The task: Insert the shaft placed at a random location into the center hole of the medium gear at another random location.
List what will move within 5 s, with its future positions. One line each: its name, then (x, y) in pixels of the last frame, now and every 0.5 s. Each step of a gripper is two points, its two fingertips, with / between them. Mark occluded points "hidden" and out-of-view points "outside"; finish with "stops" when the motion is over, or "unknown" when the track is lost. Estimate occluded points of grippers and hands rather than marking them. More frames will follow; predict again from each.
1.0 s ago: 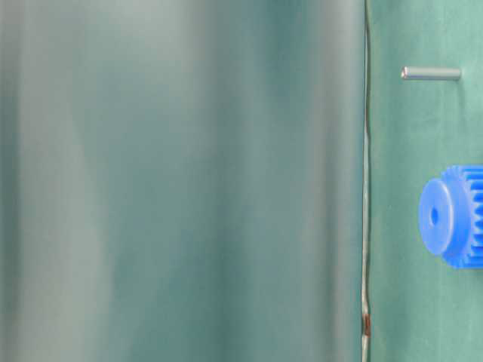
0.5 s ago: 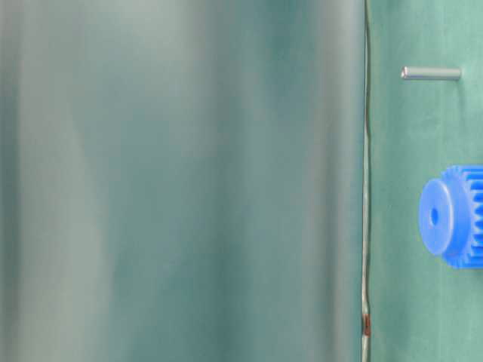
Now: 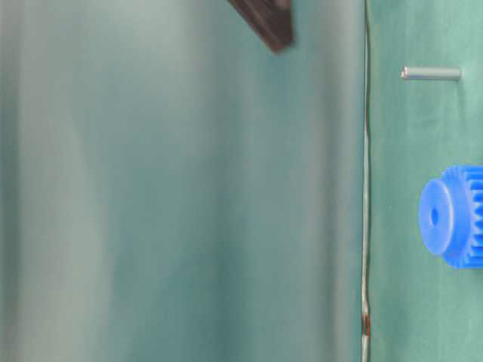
metal shaft: (431, 73) (431, 73) (432, 74) (424, 74) (385, 74) (355, 76) (365, 103) (362, 147) (373, 199) (387, 213) (416, 218)
black robot gripper: (281, 49)/(278, 41) (406, 86)/(386, 79) (409, 86)/(398, 80) (403, 85)/(398, 81) (364, 85)/(360, 81) (334, 88)/(331, 84) (340, 116)/(336, 111) (337, 160)/(333, 155) (347, 213)/(344, 207) (360, 228)/(357, 222) (390, 233)/(386, 226)

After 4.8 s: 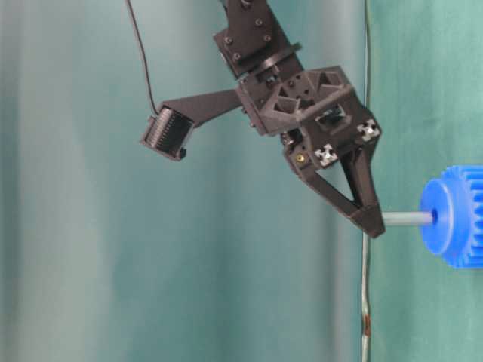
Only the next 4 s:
metal shaft: (403, 219) (438, 217) (447, 217) (450, 217) stops
black robot gripper: (377, 234)/(373, 227) (411, 232)/(406, 225) (416, 233)/(407, 225) (414, 236)/(399, 224) (411, 238)/(392, 224) (330, 206)/(321, 195) (274, 111)/(270, 103) (257, 30)/(255, 24) (258, 13)/(255, 8)

